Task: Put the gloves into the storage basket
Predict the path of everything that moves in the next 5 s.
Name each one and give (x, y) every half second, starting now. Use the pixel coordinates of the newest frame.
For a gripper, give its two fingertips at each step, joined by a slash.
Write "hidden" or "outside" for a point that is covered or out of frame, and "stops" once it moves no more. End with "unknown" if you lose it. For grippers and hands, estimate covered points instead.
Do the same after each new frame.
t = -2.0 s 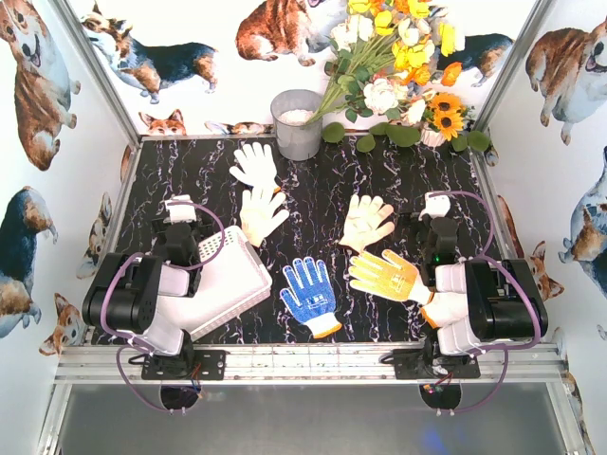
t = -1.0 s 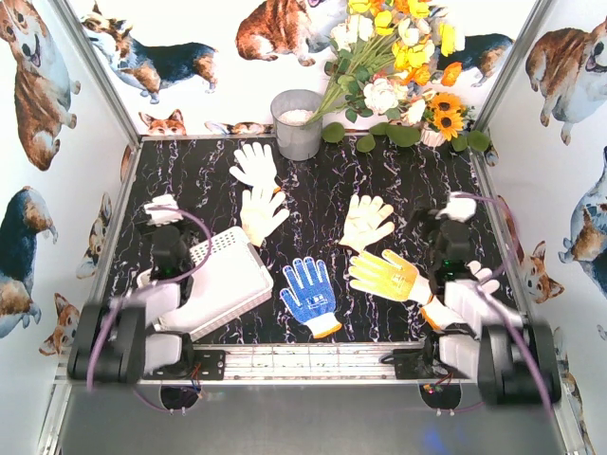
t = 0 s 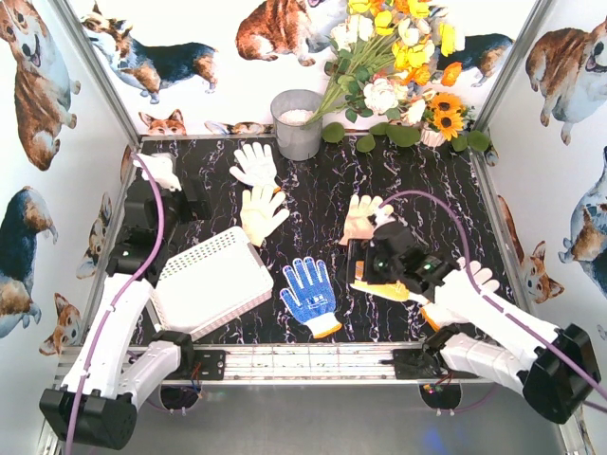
blue dotted glove with orange cuff: (311, 297) (311, 297) (311, 297) (311, 297) (311, 297) (312, 296) (316, 295) (323, 293) (318, 295) stops
robot's left gripper: (173, 197)/(208, 194) (176, 203)/(211, 200) (176, 205)/(211, 201) (178, 205)/(212, 202) (183, 205)/(216, 203) (189, 205)/(222, 204) (200, 208)/(232, 209) (226, 216)/(258, 223) (220, 214)/(253, 221) (217, 216)/(251, 222) (212, 204)/(246, 207)
robot's right gripper: (339, 276)/(365, 276) (328, 289)/(346, 289) (320, 279)/(333, 279) (317, 273)/(327, 273) (323, 272)/(328, 272) (323, 271)/(327, 271) (334, 272)/(334, 272) (346, 274)/(346, 274) (339, 274)/(339, 274) (339, 278)/(339, 278) (336, 276)/(352, 278)

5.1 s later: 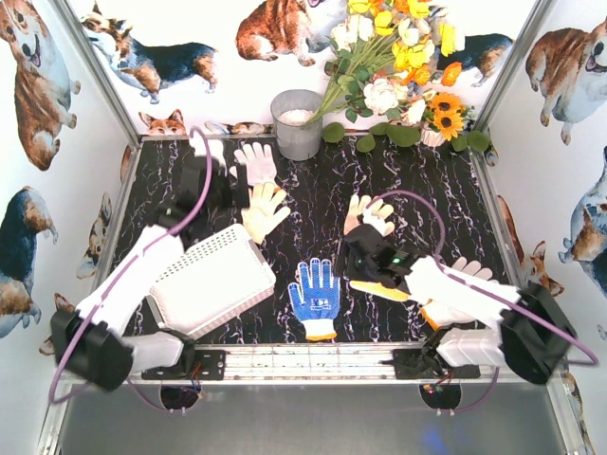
white glove with blue dotted palm: (257, 168) (257, 168) (257, 168) (257, 168) (256, 167) (231, 148) (273, 178) (302, 206) (313, 214) (324, 217) (321, 216)
robot's left gripper: (211, 191)/(245, 191) (227, 190)/(244, 180) (241, 185)/(249, 177) (239, 182)/(244, 176) (246, 175)/(246, 175) (234, 130)/(234, 130) (257, 157)/(257, 157) (295, 189)/(295, 189) (306, 195)/(306, 195) (323, 200)/(323, 200) (318, 198)/(318, 198)
robot's right gripper: (334, 270)/(354, 272) (349, 258)/(373, 256) (355, 260)/(379, 258) (354, 261)/(378, 260) (354, 262)/(377, 262) (350, 262)/(374, 263) (326, 255)/(347, 254) (308, 258)/(322, 259) (305, 245)/(311, 246) (306, 240)/(310, 240) (315, 243)/(315, 243)

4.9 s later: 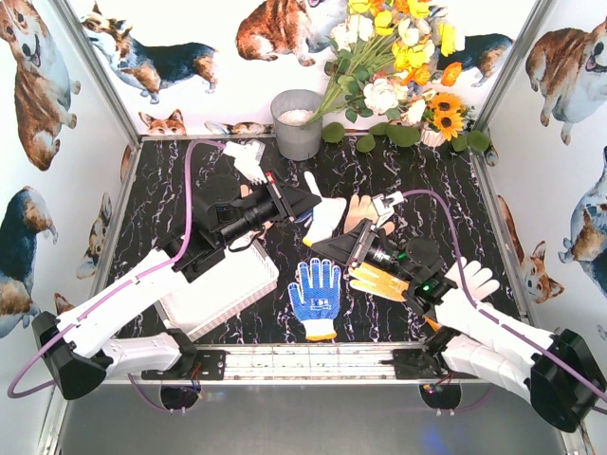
white glove with blue dotted palm: (322, 215) (319, 219) (311, 228) (315, 228) (318, 238) (320, 249) (321, 258) (322, 265) (322, 272) (319, 276) (318, 280)
robot's left gripper: (320, 198)/(320, 198) (312, 198)/(312, 198) (300, 213)/(300, 213) (298, 213)/(298, 213) (307, 223)/(307, 223) (303, 242)/(303, 242) (303, 251)/(303, 251) (303, 263)/(303, 263) (303, 269)/(303, 269) (302, 273)/(302, 273) (302, 275)/(302, 275)
robot's right gripper: (312, 244)/(314, 244) (317, 244)/(317, 244) (322, 247)/(323, 247) (327, 233)/(327, 234) (327, 248)/(327, 248) (320, 269)/(321, 270) (324, 278)/(324, 279) (325, 291)/(325, 291) (325, 299)/(326, 299) (324, 304)/(325, 304) (325, 307)/(325, 307)

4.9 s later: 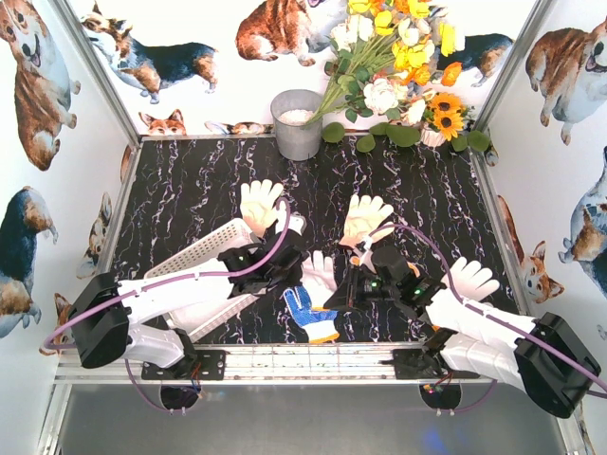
white glove with blue dotted palm: (318, 280) (320, 283) (317, 287) (316, 289) (316, 291) (315, 293) (315, 293) (318, 294) (318, 298) stops
robot's left gripper: (302, 274)/(302, 274) (301, 283)/(301, 283) (297, 288)/(297, 288) (295, 293)/(295, 293) (295, 299)/(295, 299) (286, 297)/(299, 299) (287, 293)/(300, 296) (295, 297)/(304, 299) (300, 304)/(305, 305) stops
robot's right gripper: (324, 306)/(325, 306) (327, 309)/(327, 310) (323, 315)/(323, 315) (321, 314)/(322, 314) (322, 322)/(323, 322) (324, 326)/(324, 326) (323, 324)/(324, 324) (322, 327)/(322, 328) (320, 333)/(325, 335) (324, 334)/(330, 336) (328, 337)/(330, 337)

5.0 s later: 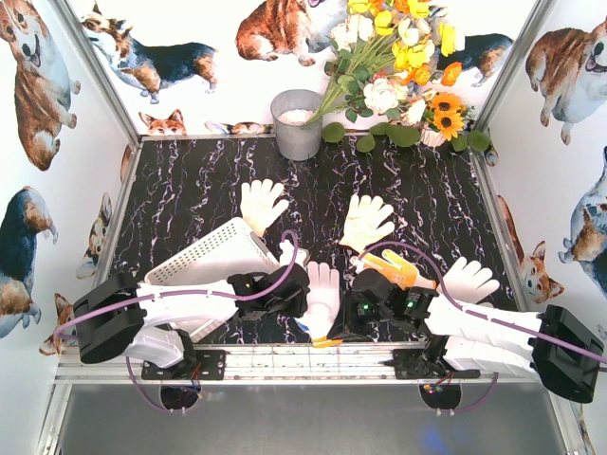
white glove with blue dotted palm: (320, 301) (320, 305) (321, 309) (323, 312) stops
robot's left gripper: (302, 306)/(306, 307) (302, 307)/(307, 308) (302, 307)/(307, 309) (306, 314)/(310, 315) (308, 315)/(311, 316) (306, 308)/(310, 310) (318, 309)/(323, 311) (314, 326)/(319, 328) (311, 315)/(322, 320) (307, 321)/(319, 325) (304, 327)/(313, 329)
robot's right gripper: (328, 337)/(330, 337) (327, 339)/(328, 339) (328, 347)/(330, 348) (333, 351)/(334, 351) (337, 344)/(339, 344) (332, 337)/(345, 337) (337, 332)/(344, 332) (341, 340)/(344, 340) (336, 322)/(348, 322) (332, 326)/(347, 328) (333, 337)/(345, 339)

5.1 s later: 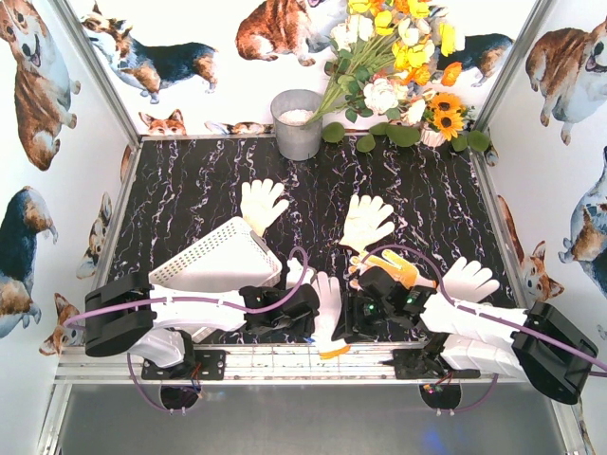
blue dotted glove with orange cuff: (323, 313) (324, 316) (322, 315) (322, 308) (323, 304) (323, 303) (322, 303) (321, 302) (318, 302) (316, 301) (314, 299)
white glove with blue dotted palm: (324, 314) (326, 316) (324, 315) (324, 305) (324, 300) (324, 299) (323, 299) (321, 298) (319, 299) stops
robot's left gripper: (304, 327)/(313, 329) (303, 325)/(314, 329) (297, 311)/(319, 325) (310, 323)/(328, 351) (318, 319)/(335, 349) (321, 322)/(327, 332) (318, 322)/(318, 322) (317, 318)/(317, 319) (315, 317)/(316, 318) (318, 323)/(319, 323) (316, 315)/(317, 316)
robot's right gripper: (333, 338)/(343, 341) (337, 345)/(339, 345) (333, 343)/(333, 343) (330, 330)/(330, 330) (331, 321)/(331, 321) (331, 321)/(331, 321) (330, 305)/(336, 318) (327, 291)/(336, 309) (319, 293)/(328, 310) (313, 296)/(320, 309) (313, 296)/(314, 296)

